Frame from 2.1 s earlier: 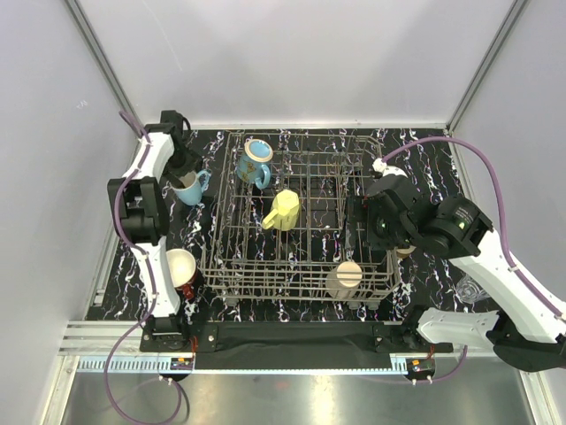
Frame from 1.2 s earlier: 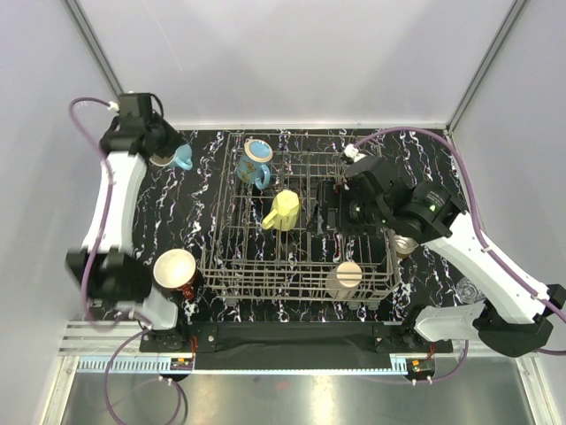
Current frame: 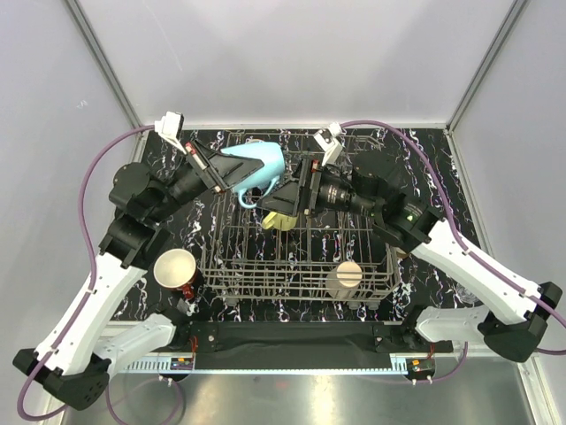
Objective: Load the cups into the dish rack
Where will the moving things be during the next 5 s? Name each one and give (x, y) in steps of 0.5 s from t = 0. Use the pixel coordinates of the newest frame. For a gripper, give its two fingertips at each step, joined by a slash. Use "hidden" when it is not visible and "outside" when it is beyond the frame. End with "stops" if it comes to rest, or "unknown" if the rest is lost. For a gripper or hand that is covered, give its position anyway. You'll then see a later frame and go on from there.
plain light blue mug: (254, 166) (257, 176) (257, 179) (270, 176) (297, 174) (337, 156) (345, 158) (346, 158) (347, 159) (345, 164) (345, 170)
robot's left gripper: (260, 161)/(261, 160) (265, 171)/(265, 171) (261, 176)/(261, 175) (274, 174)/(274, 174) (232, 177)/(252, 175) (196, 184)/(226, 182) (204, 188)/(235, 189) (204, 188)/(235, 188) (204, 186)/(236, 187) (204, 188)/(236, 189) (191, 199)/(225, 196)
robot's right gripper: (259, 202)/(275, 202) (252, 203)/(264, 204) (250, 201)/(258, 203) (258, 202)/(259, 203) (290, 196)/(293, 197) (338, 172)/(342, 172) (348, 172)/(352, 172) (348, 171)/(352, 171) (350, 172)/(354, 172) (350, 178)/(353, 177) (345, 181)/(358, 179)

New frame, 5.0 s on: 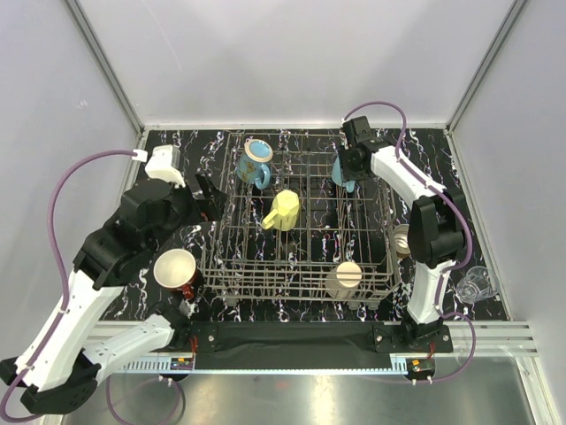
red mug with cream interior: (176, 271) (176, 271) (176, 271) (175, 272) (168, 276) (155, 246) (184, 177) (241, 160) (261, 175) (257, 172) (265, 173)
robot's left gripper: (192, 198)/(226, 195) (180, 220)/(214, 209) (166, 255)/(192, 233) (172, 269)/(192, 245) (181, 270)/(188, 262) (176, 250)/(177, 248) (188, 157)/(189, 156) (252, 146)/(252, 145) (258, 158)/(257, 156) (256, 151)/(255, 150) (270, 175)/(265, 159)
robot's right gripper: (346, 180)/(357, 179) (346, 174)/(366, 173) (347, 173)/(368, 175) (344, 187)/(364, 188) (344, 192)/(365, 193) (344, 194)/(364, 195) (326, 194)/(340, 195) (276, 206)/(285, 203) (266, 201)/(272, 194) (266, 198)/(266, 196) (266, 204)/(268, 203)

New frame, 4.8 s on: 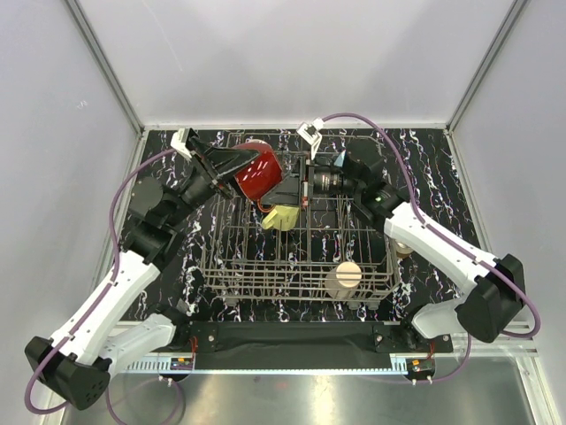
red mug with cream interior: (256, 171) (279, 178) (306, 183) (334, 188) (344, 193) (346, 200) (344, 205) stops
robot's left gripper: (269, 167)/(259, 152) (245, 188)/(254, 169) (207, 193)/(225, 177) (206, 194)/(225, 180) (206, 196)/(226, 182) (207, 196)/(226, 183) (209, 197)/(228, 183) (210, 198)/(229, 184) (212, 200)/(230, 186) stops
robot's right gripper: (263, 199)/(264, 197) (282, 202)/(286, 202) (328, 202)/(334, 201) (349, 204)/(355, 204) (349, 212)/(354, 212) (355, 217)/(360, 216) (349, 220)/(357, 219) (347, 214)/(363, 212) (394, 160)/(411, 166) (434, 200)/(441, 208) (413, 221)/(417, 228)

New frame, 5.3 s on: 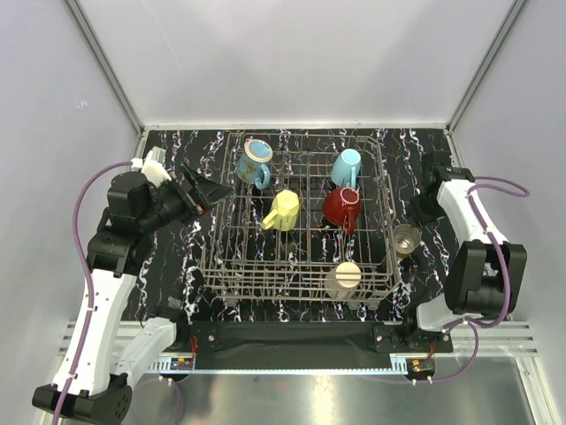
cream and brown metal cup: (405, 241) (407, 241) (412, 242) (374, 186) (304, 139) (268, 154) (256, 163) (248, 171) (254, 176) (268, 219) (249, 228)
robot's left gripper: (214, 203)/(232, 189) (214, 204)/(232, 190) (215, 204)/(232, 190) (236, 192)/(248, 184) (254, 180)/(260, 185) (238, 174)/(244, 184) (236, 166)/(241, 179) (237, 165)/(241, 174) (239, 168)/(250, 172) (257, 212)/(278, 217) (232, 209)/(257, 217)
robot's right gripper: (409, 218)/(414, 227) (406, 225)/(410, 234) (408, 228)/(408, 229) (423, 152)/(423, 153) (314, 134)/(314, 134) (286, 149)/(285, 149) (274, 161)/(274, 161) (265, 166)/(265, 166) (267, 171)/(279, 176) (350, 192)/(381, 197) (356, 203)/(387, 206)

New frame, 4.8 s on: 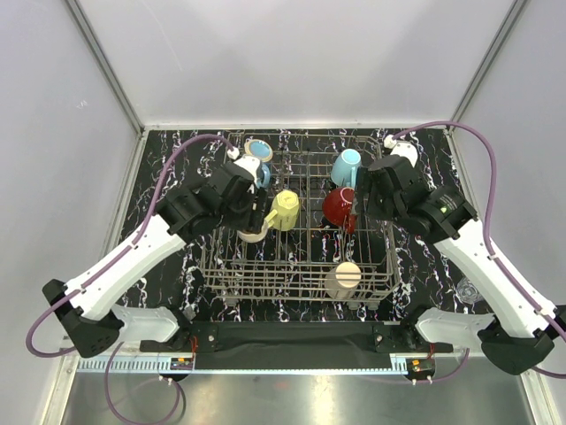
cream and brown metal cup: (252, 227) (242, 232) (240, 240) (245, 246) stops
clear faceted glass: (475, 285) (475, 285) (475, 285) (475, 285) (475, 285) (475, 285) (475, 285) (475, 285) (475, 285) (472, 283) (471, 259)
robot's left gripper: (238, 214)/(262, 221) (230, 215)/(253, 223) (232, 227)/(254, 235) (230, 229)/(256, 237) (228, 225)/(258, 235) (221, 200)/(253, 209) (234, 201)/(264, 211) (248, 207)/(275, 219) (247, 208)/(274, 221) (249, 209)/(275, 222) (252, 212)/(279, 224)
robot's right gripper: (355, 202)/(386, 205) (352, 205)/(384, 209) (343, 209)/(373, 212) (332, 211)/(362, 213) (330, 202)/(359, 206) (384, 182)/(412, 195) (457, 236)/(470, 259) (478, 255)/(487, 280) (471, 259)/(478, 284) (464, 266)/(468, 285) (466, 256)/(466, 258)

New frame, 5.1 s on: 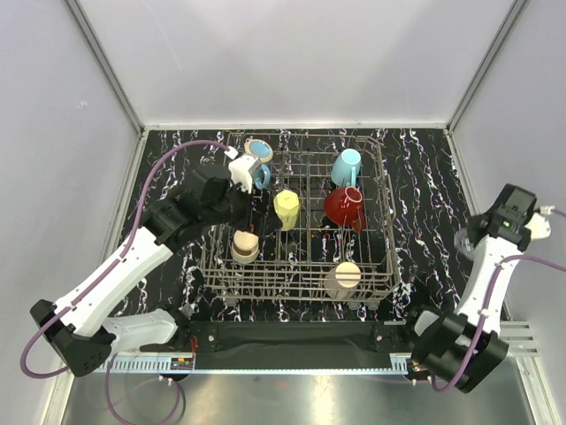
clear faceted glass: (473, 241) (416, 161) (342, 174) (310, 189) (302, 194) (304, 208) (305, 236) (304, 241) (303, 237) (306, 236) (307, 241)
robot's left gripper: (256, 212)/(282, 224) (272, 203)/(295, 212) (285, 190)/(298, 204) (292, 189)/(298, 205) (293, 189)/(298, 200) (287, 196)/(301, 203) (293, 225)/(314, 234) (295, 230)/(315, 241) (290, 222)/(312, 233) (296, 224)/(317, 235) (300, 231)/(320, 242)
robot's right gripper: (470, 229)/(470, 231) (414, 150)/(415, 151) (339, 171)/(339, 172) (306, 192)/(306, 192) (301, 193)/(301, 193) (330, 187)/(352, 198) (408, 197)/(437, 214) (407, 198)/(436, 215) (404, 199)/(433, 215) (405, 199)/(434, 215) (399, 201)/(427, 216)

